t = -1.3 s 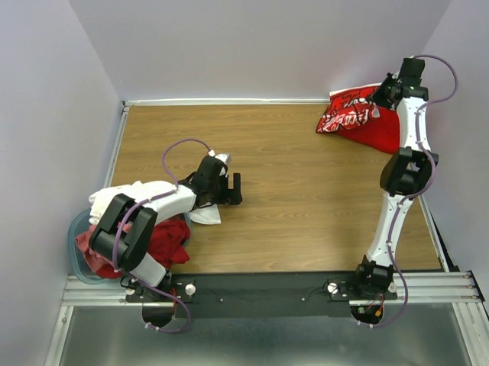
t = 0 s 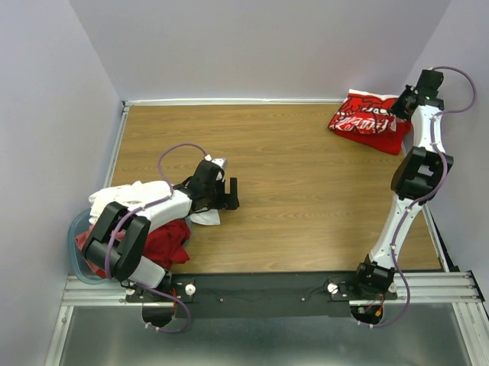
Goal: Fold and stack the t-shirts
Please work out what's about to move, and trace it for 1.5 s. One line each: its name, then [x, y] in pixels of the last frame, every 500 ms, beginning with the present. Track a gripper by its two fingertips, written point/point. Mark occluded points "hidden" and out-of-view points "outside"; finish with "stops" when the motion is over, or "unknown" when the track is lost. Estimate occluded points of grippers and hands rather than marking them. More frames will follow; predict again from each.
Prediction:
robot's left gripper: [217, 202]/[239, 204] [216, 200]/[237, 201] [209, 183]/[232, 183] [192, 169]/[216, 168]
robot's right gripper: [390, 112]/[390, 112] [397, 112]/[419, 123] [380, 119]/[404, 131] [312, 163]/[336, 169]

